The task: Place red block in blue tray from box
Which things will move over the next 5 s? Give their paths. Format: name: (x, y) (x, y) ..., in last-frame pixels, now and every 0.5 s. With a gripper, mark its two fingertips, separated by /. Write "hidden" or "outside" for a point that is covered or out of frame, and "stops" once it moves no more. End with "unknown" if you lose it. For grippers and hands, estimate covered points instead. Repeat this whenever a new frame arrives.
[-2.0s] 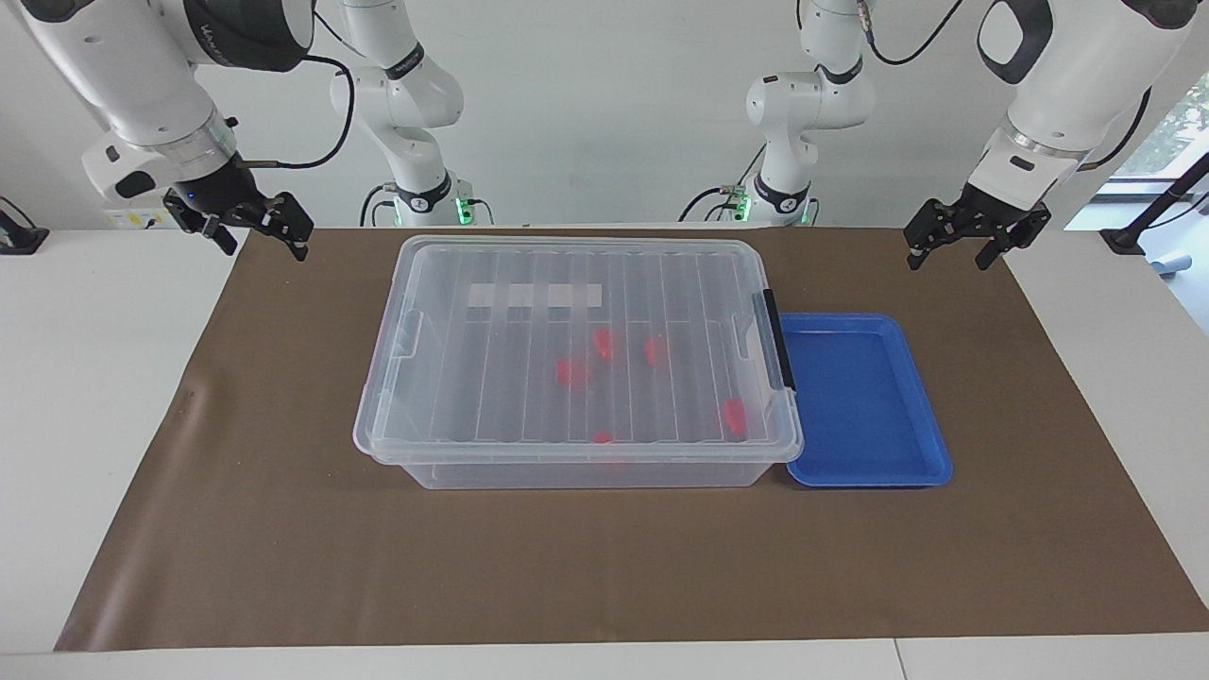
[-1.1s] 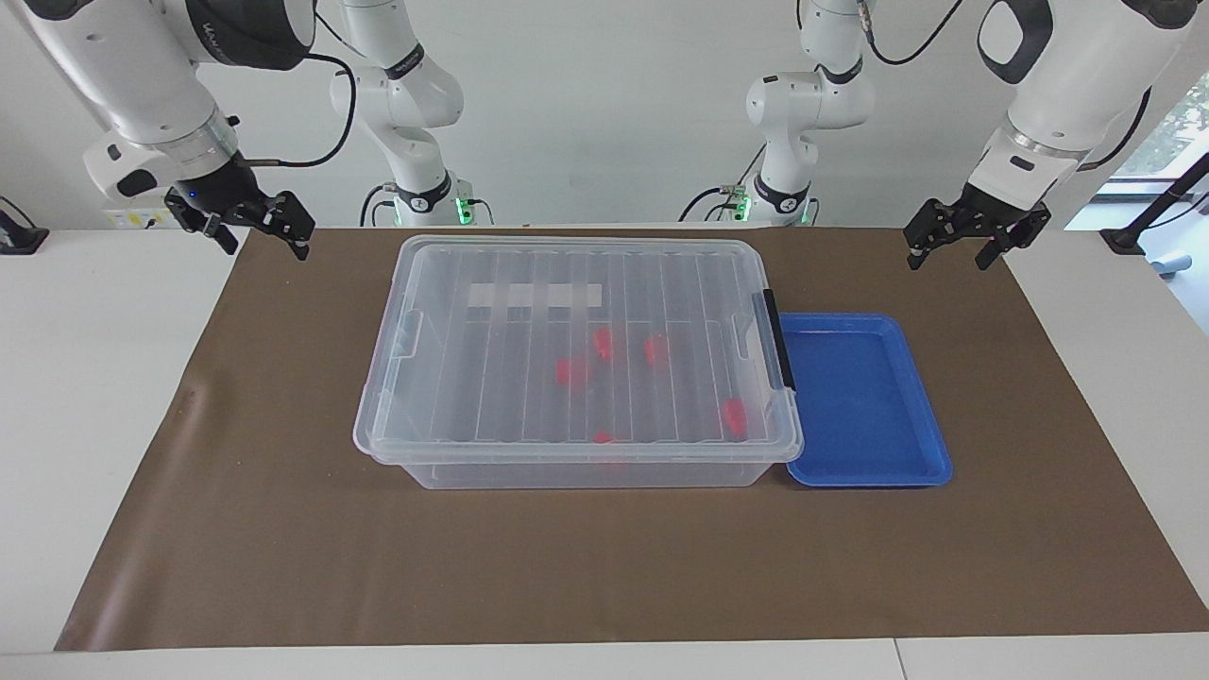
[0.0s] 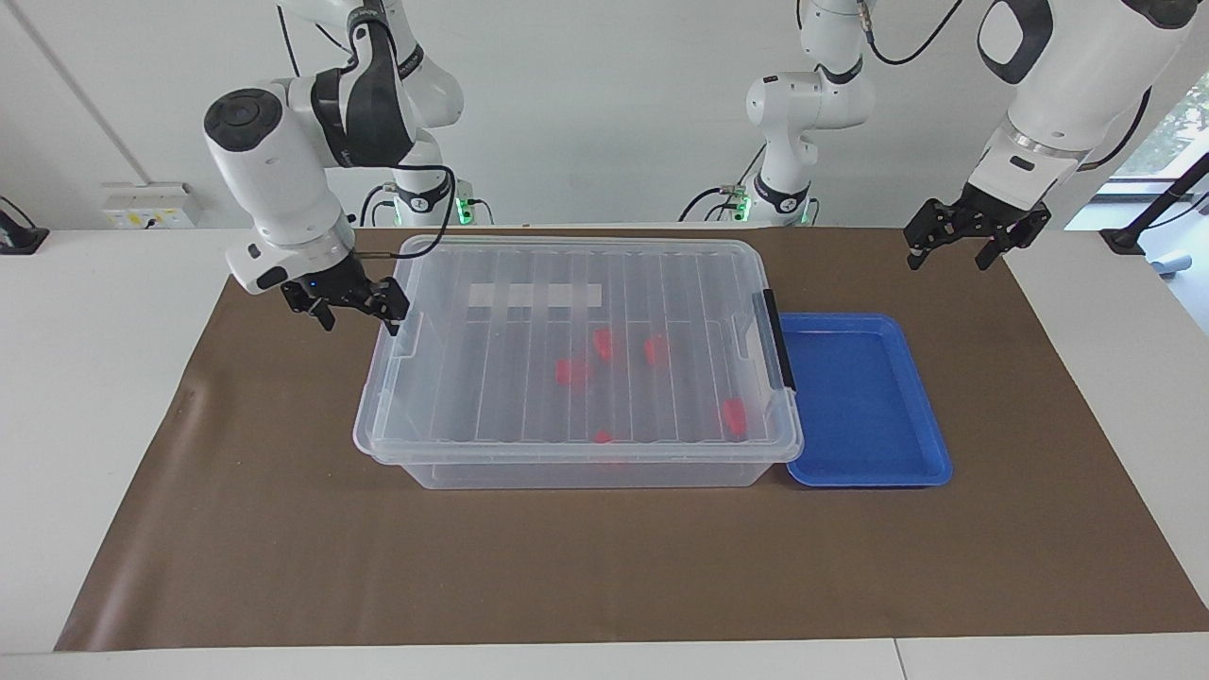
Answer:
clear plastic lid: (578, 344) (578, 344) (573, 343) (546, 342) (512, 342) (477, 342) (456, 340) (438, 340) stops
robot's left gripper: (918, 264)/(982, 263) (918, 264)/(982, 263) (919, 264)/(982, 263) (918, 264)/(982, 263) (915, 264)/(979, 263) (912, 264)/(977, 263) (902, 263)/(967, 264) (894, 263)/(960, 264) (816, 269)/(880, 270) (727, 297)/(789, 295) (689, 338)/(746, 334)
robot's right gripper: (333, 326)/(393, 331) (350, 339)/(408, 343) (335, 341)/(394, 341) (300, 343)/(360, 340) (269, 344)/(330, 337) (237, 342)/(299, 333) (216, 339)/(278, 329) (202, 336)/(264, 326) (194, 334)/(255, 323) (190, 321)/(256, 310) (217, 259)/(288, 254)

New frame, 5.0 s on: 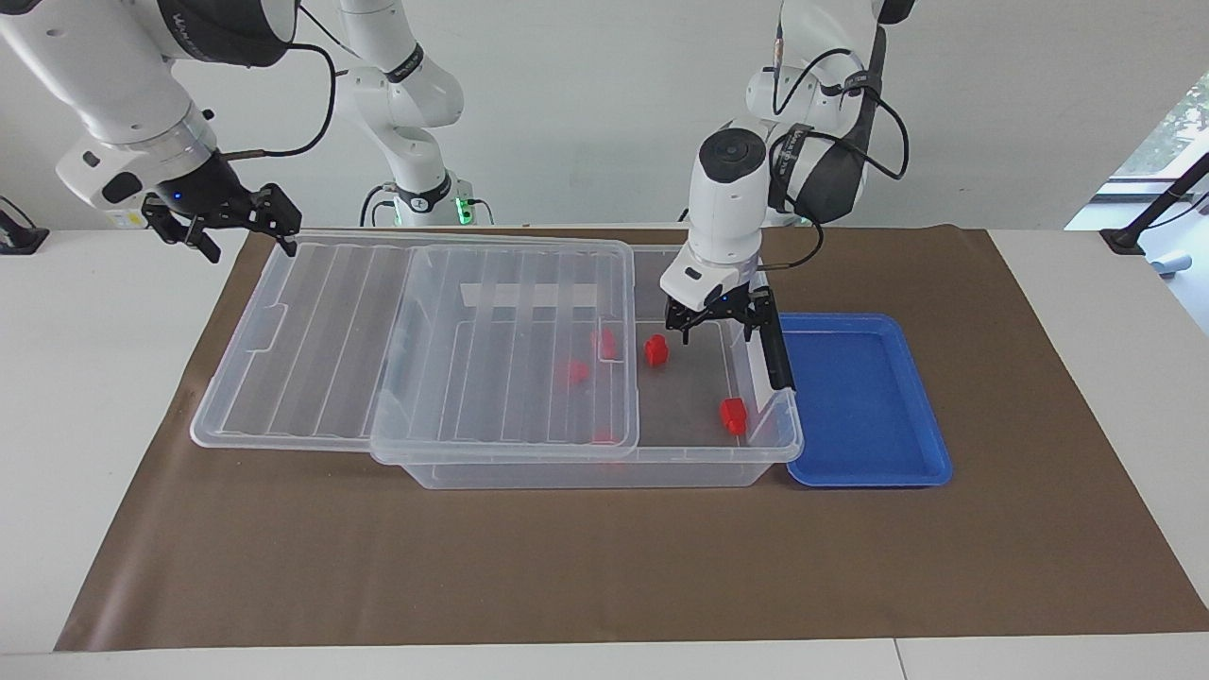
red block: (733, 414) (733, 414) (733, 414) (733, 414) (733, 414) (731, 418) (727, 424) (725, 425) (725, 425) (724, 425) (713, 428)
robot's left gripper: (689, 339)/(746, 336) (682, 358)/(736, 356) (684, 381)/(736, 376) (687, 398)/(739, 392) (685, 405)/(736, 401) (683, 408)/(734, 404) (676, 413)/(728, 409) (686, 418)/(738, 412) (686, 420)/(738, 414) (687, 419)/(735, 414) (700, 424)/(718, 421)

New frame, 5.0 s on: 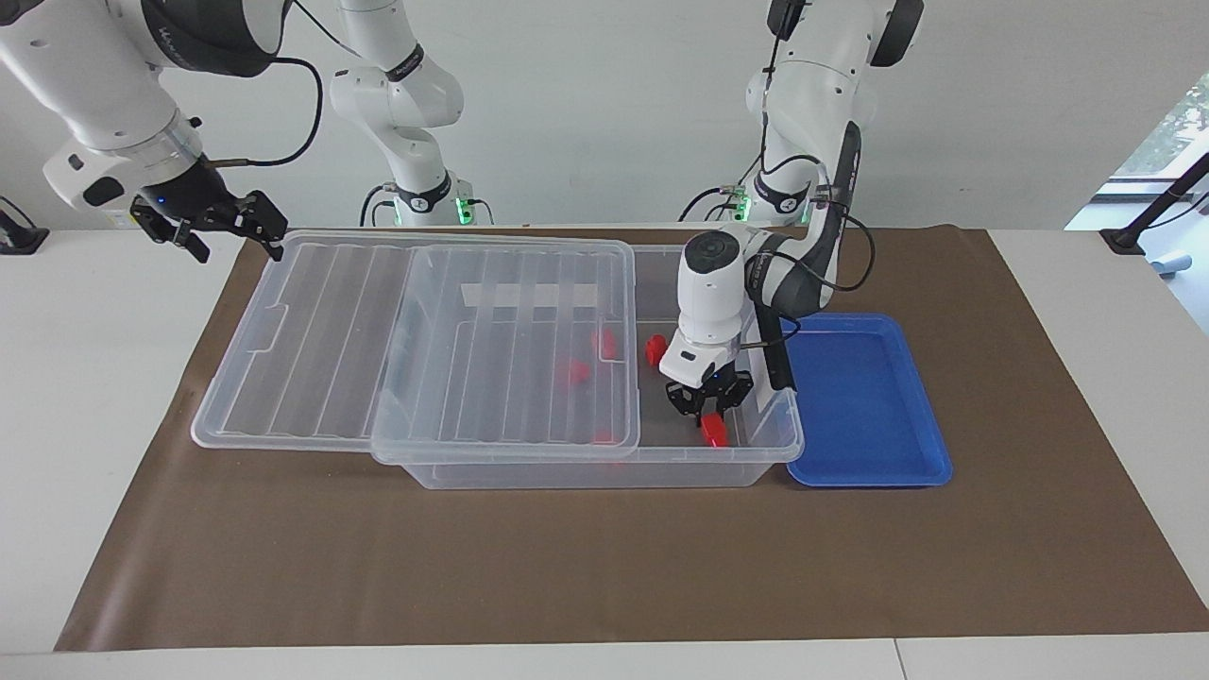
clear plastic lid: (431, 340) (431, 340) (431, 340) (431, 340) (431, 340) (431, 340) (431, 340) (433, 340) (453, 343) (486, 344) (512, 344)
red block: (712, 429) (722, 419) (725, 366) (793, 341) (867, 354) (866, 383) (856, 396) (848, 407) stops
robot's left gripper: (700, 424)/(718, 421) (710, 405)/(729, 401) (708, 360)/(726, 355) (772, 332)/(792, 329) (853, 344)/(873, 343) (848, 379)/(867, 380) (837, 394)/(856, 395) (833, 396)/(858, 398) (827, 383)/(879, 386) (856, 342)/(914, 344) (884, 282)/(949, 283)
robot's right gripper: (207, 256)/(276, 256) (206, 256)/(275, 256) (202, 255)/(271, 255) (197, 254)/(267, 254) (174, 273)/(212, 271) (202, 312)/(203, 312) (218, 327)/(218, 327) (226, 329)/(227, 329) (258, 336)/(258, 336) (289, 340)/(289, 340) (316, 342)/(317, 342)

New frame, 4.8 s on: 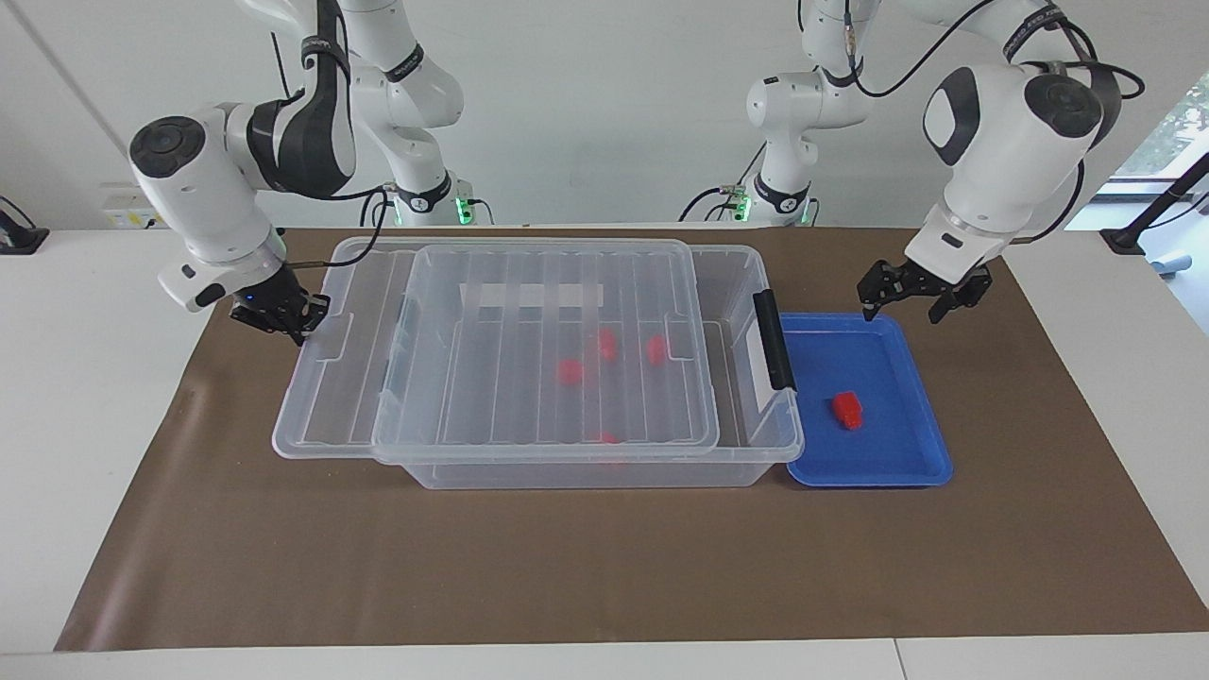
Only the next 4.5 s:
clear plastic lid: (504, 344) (524, 344) (544, 344) (566, 344) (578, 344) stops
robot's left gripper: (876, 307)/(938, 308) (888, 258)/(952, 258) (887, 257)/(950, 254) (886, 257)/(949, 255) (887, 257)/(950, 254) (894, 256)/(956, 255) stops
robot's right gripper: (307, 342)/(308, 342) (334, 342)/(335, 342) (358, 341)/(358, 341) (368, 341)/(369, 341) (377, 340)/(378, 340) (375, 335)/(375, 335) (322, 277)/(323, 277) (290, 250)/(321, 254) (251, 246)/(317, 256) (239, 250)/(303, 261)

